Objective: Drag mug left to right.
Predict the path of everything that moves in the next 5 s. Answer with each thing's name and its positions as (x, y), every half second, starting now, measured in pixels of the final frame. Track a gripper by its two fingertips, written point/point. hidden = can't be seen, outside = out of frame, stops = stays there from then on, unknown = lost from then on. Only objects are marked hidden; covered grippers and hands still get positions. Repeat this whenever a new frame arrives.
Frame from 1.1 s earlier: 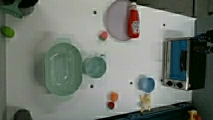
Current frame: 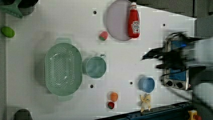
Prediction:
green mug: (96, 67) (96, 67) (96, 67) (96, 68) (96, 69) (100, 68) (110, 67) (117, 66) (124, 66) (131, 65) (137, 64)
black robot gripper: (141, 60)/(155, 67) (111, 69)/(116, 71) (100, 70)/(104, 71) (100, 71)/(103, 72) (101, 71)/(103, 71) (105, 67)/(107, 67) (114, 66)/(116, 66) (121, 66)/(123, 66) (127, 65)/(129, 66) (135, 64)/(136, 64) (141, 63)/(143, 64)

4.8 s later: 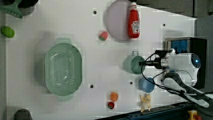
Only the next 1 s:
green mug: (135, 64) (140, 64) (142, 64)
black robot gripper: (139, 63)/(141, 64) (143, 64)/(145, 64) (148, 64)/(152, 65)

